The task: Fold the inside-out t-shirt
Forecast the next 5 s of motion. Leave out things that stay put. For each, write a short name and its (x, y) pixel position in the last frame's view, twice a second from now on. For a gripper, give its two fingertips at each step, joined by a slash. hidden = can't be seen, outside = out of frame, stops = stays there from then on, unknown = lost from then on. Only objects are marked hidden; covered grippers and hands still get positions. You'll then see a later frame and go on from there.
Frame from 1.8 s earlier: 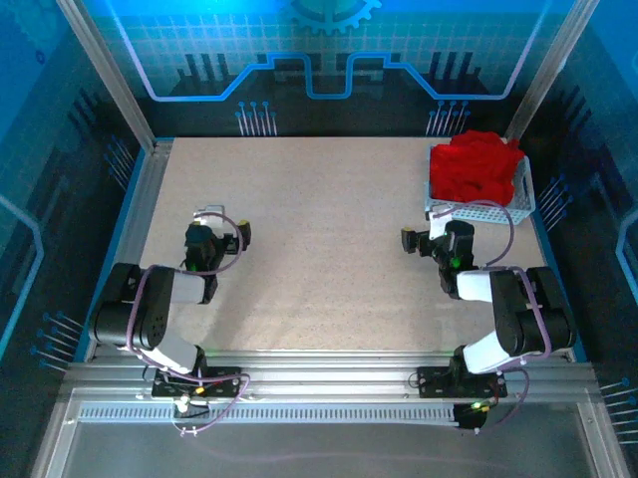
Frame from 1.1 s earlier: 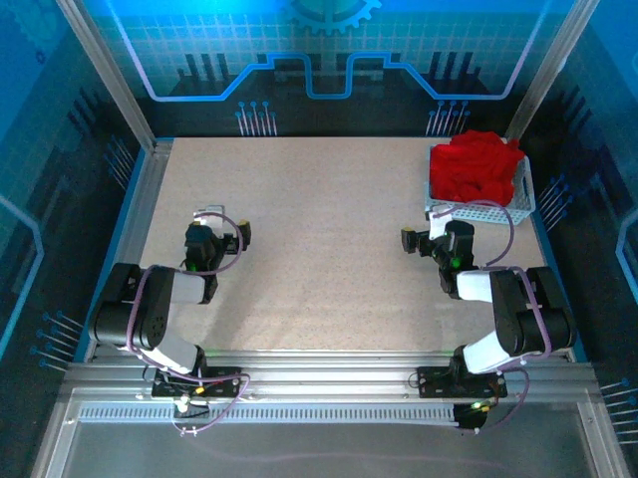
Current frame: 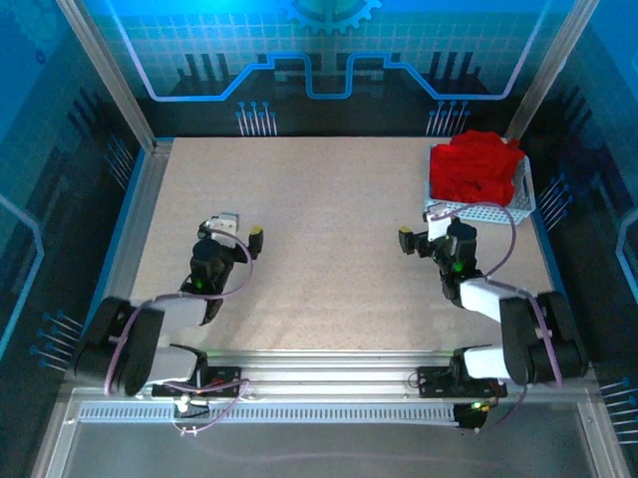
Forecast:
red t-shirt: (475, 169) (475, 169) (475, 169) (475, 169) (474, 169) (473, 167) (432, 140) (381, 143) (309, 243) (311, 248) (312, 254)
robot's left gripper: (219, 220)/(254, 226) (195, 199)/(231, 187) (198, 222)/(230, 205) (214, 222)/(245, 207) (218, 223)/(249, 209) (217, 219)/(248, 205) (217, 214)/(248, 199) (206, 217)/(237, 200) (198, 225)/(230, 206) (239, 235)/(268, 222) (266, 221)/(286, 213)
robot's right gripper: (405, 227)/(438, 218) (414, 180)/(452, 173) (424, 154)/(458, 161) (463, 162)/(494, 175) (461, 183)/(484, 195) (480, 163)/(482, 164) (497, 90)/(499, 91) (374, 103)/(376, 103) (342, 244)/(359, 231) (348, 241)/(369, 236) (343, 260)/(361, 255)

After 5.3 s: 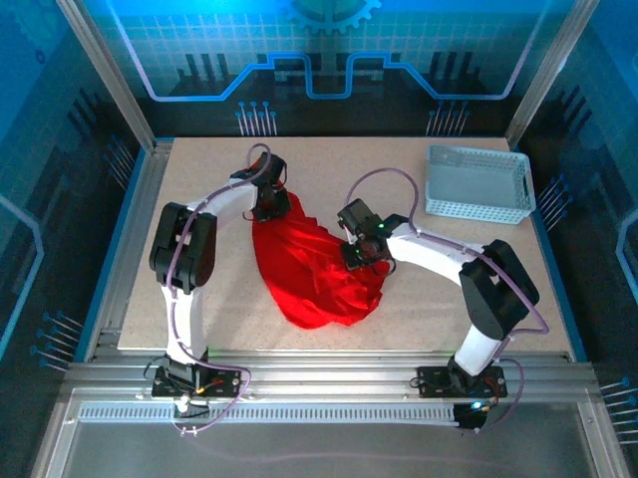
red t-shirt: (313, 257) (309, 241) (311, 220) (317, 195) (319, 205) (314, 244) (313, 248) (315, 240) (314, 220) (308, 222) (311, 255)
robot's left gripper: (279, 214)/(279, 214) (261, 173)/(261, 173) (245, 183)/(246, 183) (239, 92)/(240, 92) (258, 176)/(258, 176) (253, 264)/(254, 264) (250, 269)/(250, 269) (247, 252)/(247, 252) (222, 173)/(222, 173) (244, 295)/(256, 289) (207, 248)/(229, 234)
robot's right gripper: (352, 258)/(353, 258) (353, 214)/(353, 214) (358, 204)/(359, 204) (398, 118)/(399, 118) (362, 219)/(363, 218) (340, 222)/(357, 216) (337, 198)/(355, 195) (340, 183)/(340, 183) (367, 119)/(368, 119) (384, 278)/(394, 276) (373, 239)/(393, 236)

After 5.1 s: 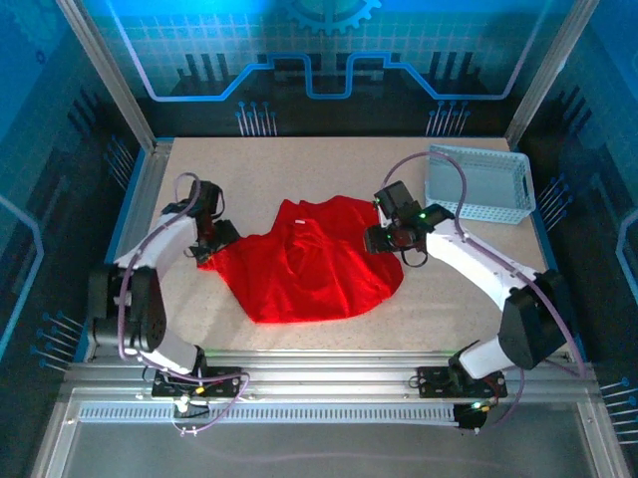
red t-shirt: (311, 262) (311, 262) (311, 262) (310, 262) (303, 257) (296, 252) (297, 252) (299, 250) (309, 245) stops
robot's left gripper: (210, 254)/(231, 240) (202, 246)/(223, 233) (208, 245)/(213, 242) (213, 239)/(213, 239) (179, 204)/(180, 204) (185, 235)/(185, 235) (186, 235)/(186, 234) (188, 234)/(188, 234) (196, 236)/(197, 236) stops
robot's right gripper: (372, 242)/(392, 238) (373, 248)/(392, 244) (374, 254)/(393, 252) (382, 251)/(383, 251) (407, 190)/(408, 190) (378, 261)/(392, 256) (350, 284)/(369, 270) (368, 248)/(369, 248) (388, 232)/(402, 230) (380, 237)/(393, 232) (389, 243)/(401, 239)

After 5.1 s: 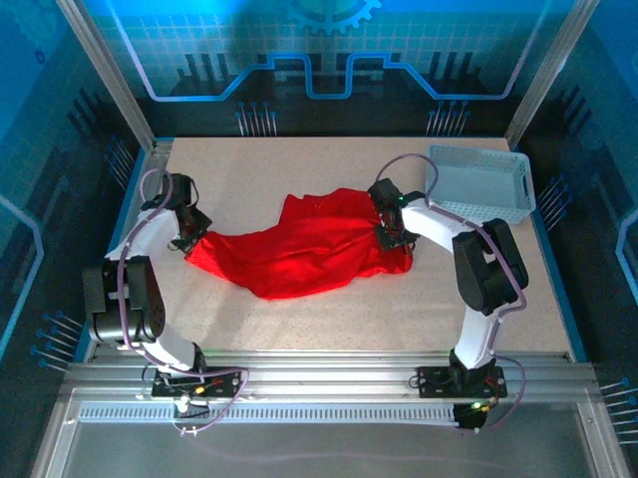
red t-shirt: (309, 245) (310, 216) (311, 186) (303, 217) (300, 268) (298, 266) (297, 264) (297, 256) (300, 223) (300, 209) (300, 209)
robot's left gripper: (197, 235)/(198, 235) (197, 232)/(197, 232) (142, 153)/(142, 152) (112, 122)/(112, 122) (205, 167)/(209, 162) (199, 193)/(221, 179) (202, 205)/(219, 194) (202, 195)/(203, 194) (197, 153)/(197, 153) (192, 177)/(206, 161) (224, 237)/(244, 223)
robot's right gripper: (389, 243)/(402, 238) (396, 229)/(397, 228) (452, 156)/(453, 156) (472, 138)/(473, 137) (376, 173)/(391, 172) (363, 180)/(383, 176) (355, 198)/(373, 194) (364, 181)/(365, 181) (384, 139)/(385, 139) (377, 158)/(396, 156) (361, 236)/(381, 232)

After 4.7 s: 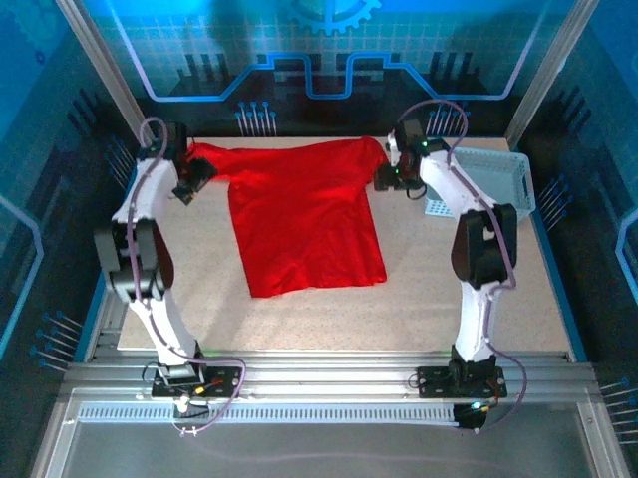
robot's left gripper: (195, 195)/(212, 178) (224, 267)/(243, 256) (232, 269)/(240, 265) (243, 265)/(259, 262) (258, 279)/(279, 279) (276, 278)/(302, 286) (302, 270)/(332, 288) (304, 266)/(329, 281) (309, 265)/(320, 272) (327, 276)/(327, 276) (329, 269)/(329, 269)
robot's right gripper: (379, 186)/(399, 185) (368, 259)/(386, 257) (378, 269)/(380, 269) (390, 269)/(394, 269) (377, 277)/(388, 276) (382, 275)/(383, 275) (378, 264)/(379, 264) (378, 256)/(379, 256) (383, 255)/(383, 255) (383, 253)/(389, 253) (369, 278)/(385, 278)

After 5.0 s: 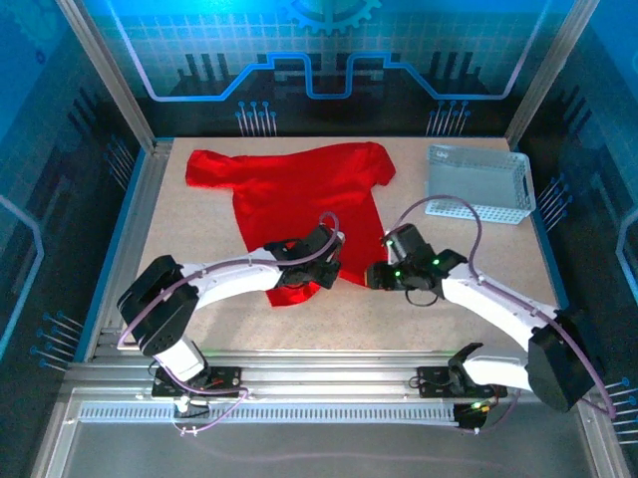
robot's left gripper: (329, 269)/(329, 269) (330, 267)/(330, 268) (330, 265)/(330, 265) (329, 265)/(330, 265) (318, 257)/(345, 269) (316, 251)/(333, 258) (326, 245)/(327, 245) (337, 226)/(337, 226) (334, 220)/(335, 221) stops
robot's right gripper: (371, 277)/(386, 277) (341, 285)/(366, 274) (353, 270)/(363, 266) (356, 262)/(357, 262) (355, 256)/(356, 255) (363, 251)/(364, 250) (366, 248)/(372, 247) (330, 289)/(344, 276) (305, 296)/(319, 279) (308, 266)/(323, 248) (323, 259)/(337, 241)

